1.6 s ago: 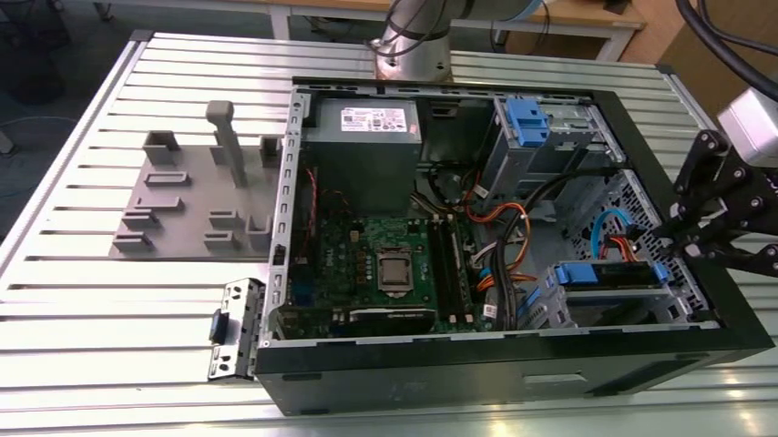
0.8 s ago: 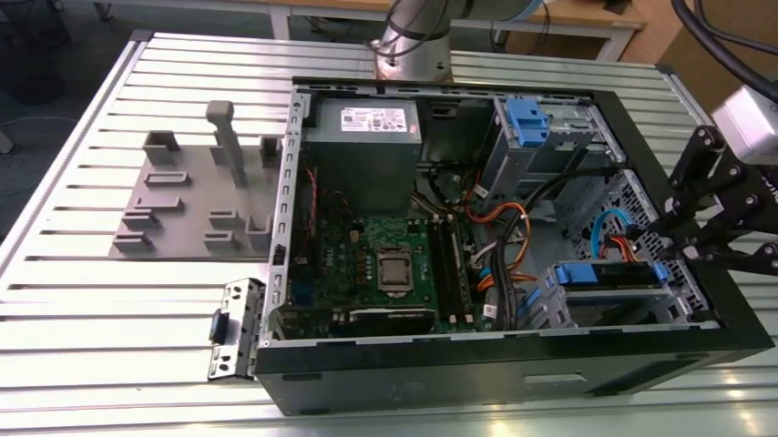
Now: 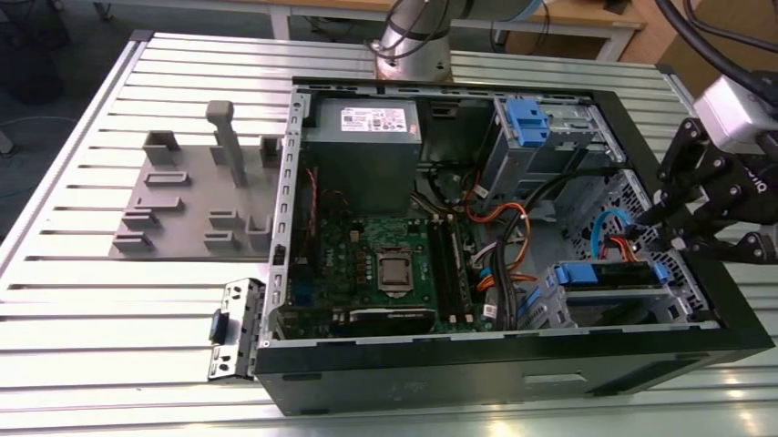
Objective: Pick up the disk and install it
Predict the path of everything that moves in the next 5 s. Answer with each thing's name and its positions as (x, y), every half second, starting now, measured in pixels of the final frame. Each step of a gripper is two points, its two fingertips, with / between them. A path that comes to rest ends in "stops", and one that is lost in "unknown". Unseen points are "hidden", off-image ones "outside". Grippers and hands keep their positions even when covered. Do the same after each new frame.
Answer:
gripper: (648, 222)/(657, 246) (640, 222)/(650, 246) (634, 222)/(643, 246) (631, 225)/(640, 248) (631, 225)/(640, 248) (634, 234)/(637, 239) (634, 234)/(636, 240) (631, 241)/(634, 247) (629, 246)/(631, 252) (628, 252)/(630, 257) (627, 256)/(629, 262)

